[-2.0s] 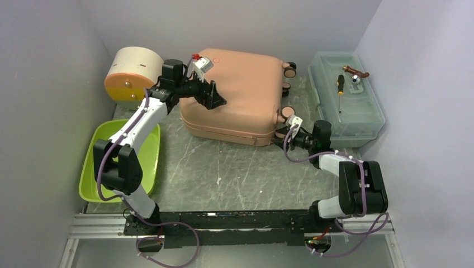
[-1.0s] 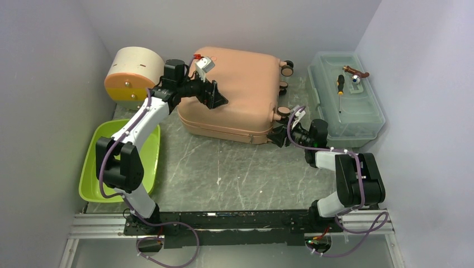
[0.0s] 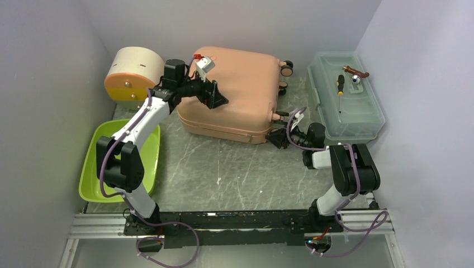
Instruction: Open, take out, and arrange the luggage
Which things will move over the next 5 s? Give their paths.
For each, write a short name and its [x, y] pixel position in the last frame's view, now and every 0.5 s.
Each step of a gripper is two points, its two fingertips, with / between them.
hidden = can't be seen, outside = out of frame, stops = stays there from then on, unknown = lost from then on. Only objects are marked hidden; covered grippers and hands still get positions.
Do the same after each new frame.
robot's left gripper: [218, 90]/[229, 101] [218, 90]/[229, 101] [219, 90]/[229, 101] [219, 90]/[229, 101] [219, 91]/[229, 102] [230, 98]/[239, 112] [234, 98]/[242, 112] stops

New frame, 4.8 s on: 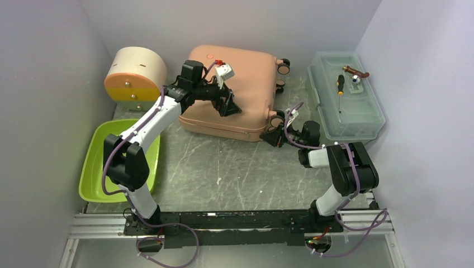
robot's left gripper: [234, 97]/[242, 111] [234, 97]/[242, 111] [236, 96]/[243, 110] [239, 96]/[245, 111] [239, 95]/[245, 110] [255, 103]/[259, 118] [264, 113]/[267, 127] [257, 112]/[261, 127] [254, 109]/[259, 124] stops
robot's right gripper: [259, 135]/[260, 134] [260, 134]/[260, 134] [264, 133]/[264, 133] [267, 130]/[267, 130] [273, 129]/[273, 128] [279, 132]/[279, 131] [281, 138]/[284, 126] [284, 134]/[288, 127] [272, 134]/[276, 126] [265, 136]/[273, 127] [262, 131]/[272, 124]

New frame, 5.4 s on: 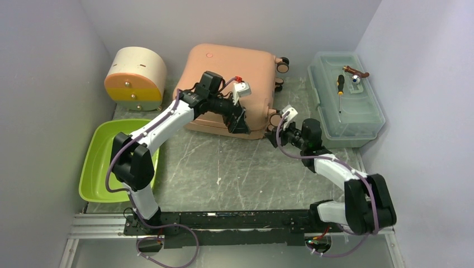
robot's left gripper: [246, 118]/[251, 132] [252, 127]/[254, 139] [246, 117]/[249, 131] [209, 101]/[215, 117] [209, 102]/[215, 117] [209, 102]/[215, 118] [209, 102]/[215, 118] [210, 101]/[216, 117] [219, 98]/[222, 112] [231, 101]/[233, 113] [231, 100]/[233, 113]
robot's right gripper: [264, 134]/[273, 126] [272, 147]/[276, 135] [261, 150]/[266, 137] [258, 139]/[265, 129] [260, 138]/[268, 129] [259, 132]/[266, 126] [261, 132]/[266, 127] [267, 131]/[267, 131] [268, 129]/[268, 129] [270, 125]/[271, 125] [272, 122]/[272, 122]

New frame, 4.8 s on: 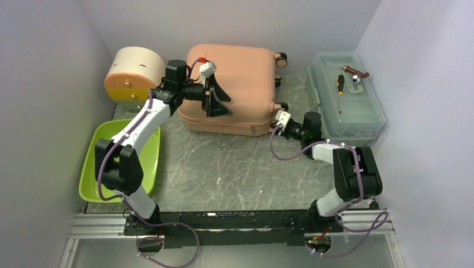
peach hard-shell suitcase: [228, 90] [228, 89] [228, 88] [228, 88] [228, 88] [228, 88] [228, 89] [229, 90] [229, 91] [227, 94] [227, 100]
robot's left gripper: [231, 100]/[233, 113] [231, 101]/[233, 113] [230, 102]/[232, 114] [228, 102]/[230, 116] [226, 104]/[228, 119] [226, 105]/[226, 121] [222, 103]/[225, 120] [187, 68]/[204, 78] [185, 70]/[200, 73] [181, 78]/[197, 79] [179, 83]/[196, 88]
robot's right gripper: [272, 124]/[272, 124] [275, 116]/[275, 116] [275, 117]/[276, 117] [276, 119]/[276, 119] [275, 117]/[275, 117] [282, 98]/[282, 98] [274, 94]/[278, 92] [273, 103]/[275, 101] [273, 110]/[275, 108] [266, 123]/[267, 121] [262, 138]/[263, 133]

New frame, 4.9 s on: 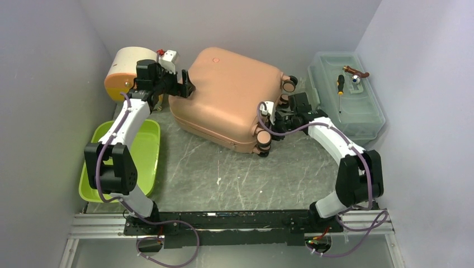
robot's left gripper: [179, 83]/[196, 88] [190, 88]/[204, 95] [201, 93]/[212, 101] [210, 92]/[217, 104] [219, 96]/[223, 108] [220, 94]/[224, 107] [222, 95]/[226, 108] [223, 98]/[228, 110] stops
robot's right gripper: [262, 138]/[262, 134] [268, 143]/[272, 131] [262, 141]/[266, 131] [268, 131]/[272, 122] [264, 129]/[267, 120] [264, 135]/[266, 126] [262, 131]/[263, 128] [264, 129]/[264, 129] [274, 114]/[274, 113] [282, 97]/[282, 97] [283, 101]/[295, 94]

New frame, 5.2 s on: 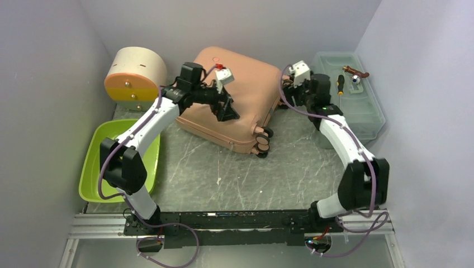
robot's left gripper: [234, 102]/[240, 117] [270, 118]/[275, 135] [266, 129]/[265, 147] [255, 142]/[251, 157] [233, 139]/[230, 158] [227, 119]/[228, 138] [219, 114]/[222, 132] stops
robot's right gripper: [287, 96]/[302, 87] [307, 100]/[327, 93] [300, 105]/[317, 98] [296, 115]/[310, 104] [290, 132]/[302, 118] [284, 128]/[295, 115] [275, 120]/[285, 108] [274, 119]/[281, 110] [275, 118]/[280, 110] stops

